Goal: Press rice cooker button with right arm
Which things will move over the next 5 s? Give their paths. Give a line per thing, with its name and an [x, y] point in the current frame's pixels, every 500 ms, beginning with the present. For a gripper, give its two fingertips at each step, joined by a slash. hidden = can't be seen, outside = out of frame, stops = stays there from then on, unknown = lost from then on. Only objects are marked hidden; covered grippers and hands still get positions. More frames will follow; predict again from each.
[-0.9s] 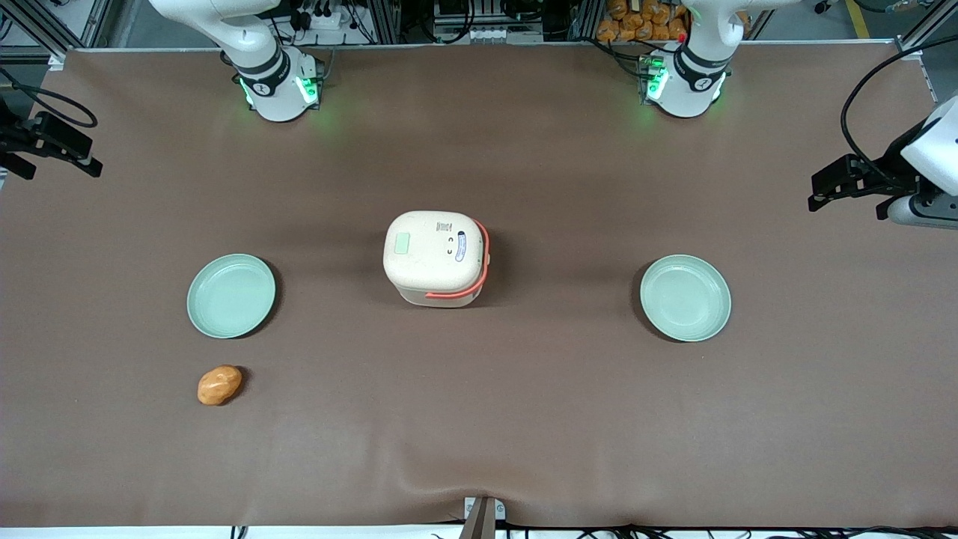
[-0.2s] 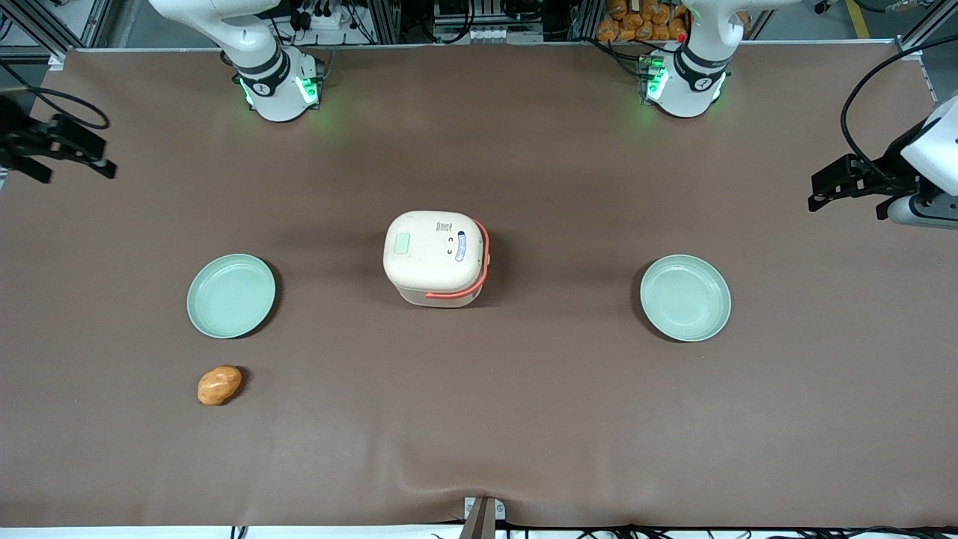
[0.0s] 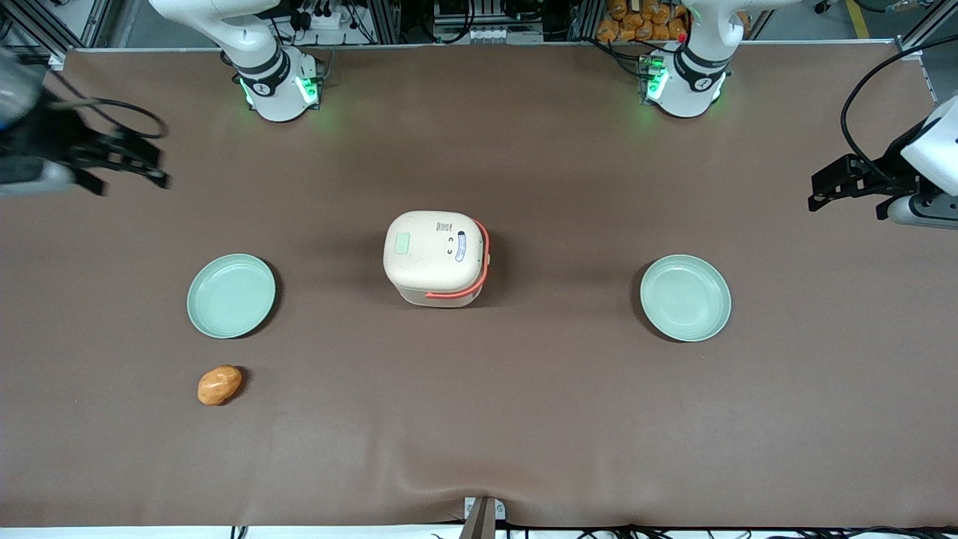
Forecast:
white rice cooker lid: [434, 250] [434, 250] [434, 250] [434, 250] [434, 250] [434, 250] [434, 250] [434, 250] [447, 244] [461, 237] [470, 232]
gripper: [102, 187]/[162, 181] [270, 211]/[296, 211] [347, 238]/[348, 238] [373, 239]/[374, 239] [391, 232]/[392, 232] [393, 233]/[394, 233] [394, 235]/[394, 235] [395, 237]/[396, 237] [372, 225]/[395, 226] [233, 195]/[288, 211] [99, 192]/[161, 201]

